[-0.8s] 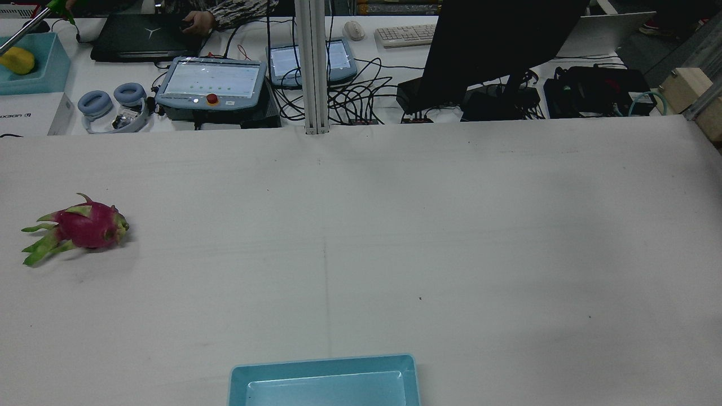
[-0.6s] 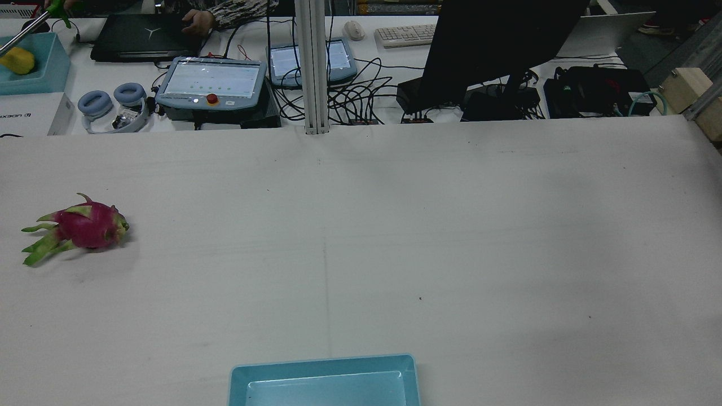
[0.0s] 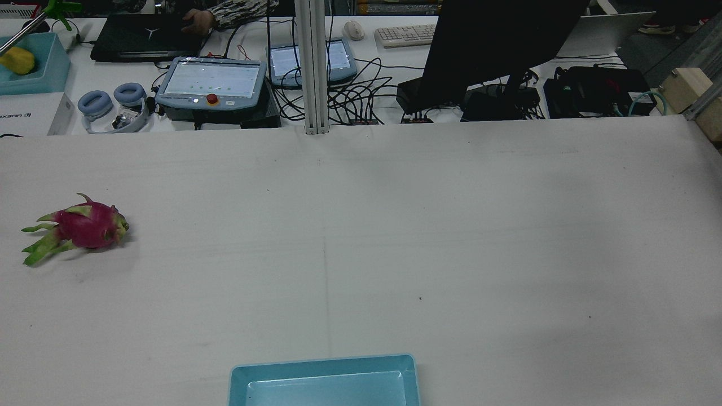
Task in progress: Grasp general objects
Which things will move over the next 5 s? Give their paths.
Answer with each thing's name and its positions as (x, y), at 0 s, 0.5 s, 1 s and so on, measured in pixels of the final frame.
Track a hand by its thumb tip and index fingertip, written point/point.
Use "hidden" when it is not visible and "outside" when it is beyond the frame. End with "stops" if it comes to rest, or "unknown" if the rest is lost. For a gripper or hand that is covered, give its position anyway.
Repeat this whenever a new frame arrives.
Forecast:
five-fingered robot hand: outside outside outside (0, 230)/(61, 156) (9, 243)/(100, 164) (16, 252)/(112, 172) (18, 256)/(112, 179) (37, 263)/(127, 188) (57, 260)/(139, 197) (67, 259)/(129, 213) (65, 261)/(118, 218)

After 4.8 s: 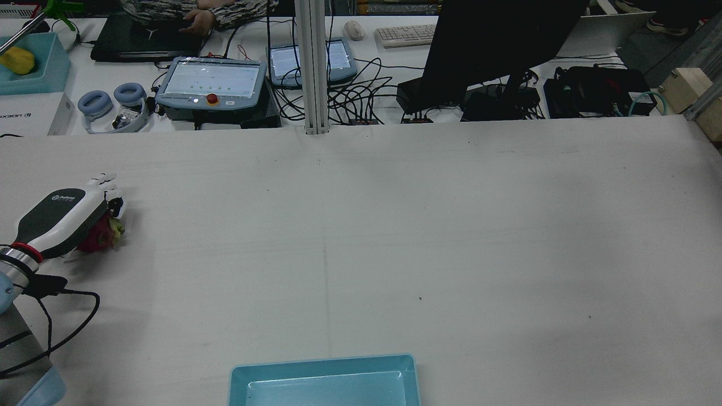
pink dragon fruit: (79, 231) (73, 234) (68, 235) (71, 229) (84, 225) (136, 245) (197, 266) (260, 295) (327, 385) (324, 403) (325, 404)
five-fingered robot hand: (67, 259)/(118, 218) (63, 264)/(116, 218) (60, 267)/(114, 218) (61, 264)/(113, 212) (70, 262)/(118, 210) (110, 279)/(166, 227) (162, 295)/(226, 245) (214, 318)/(288, 270) (275, 403)/(364, 366) (274, 405)/(363, 404) (276, 405)/(419, 387)

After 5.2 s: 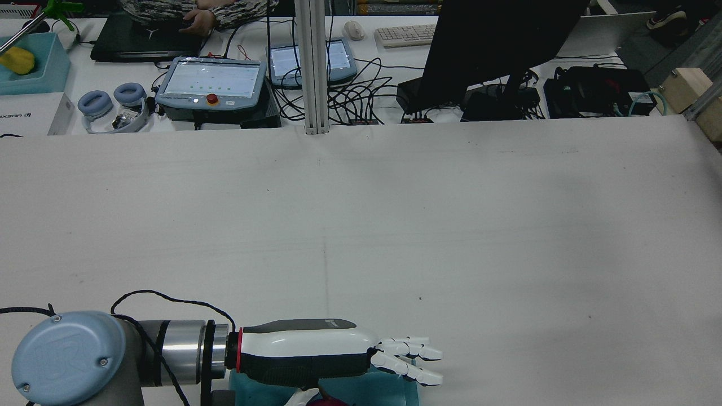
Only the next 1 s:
five-fingered robot hand: (276, 405)/(441, 381) (207, 316)/(313, 280) (139, 226)/(186, 178)

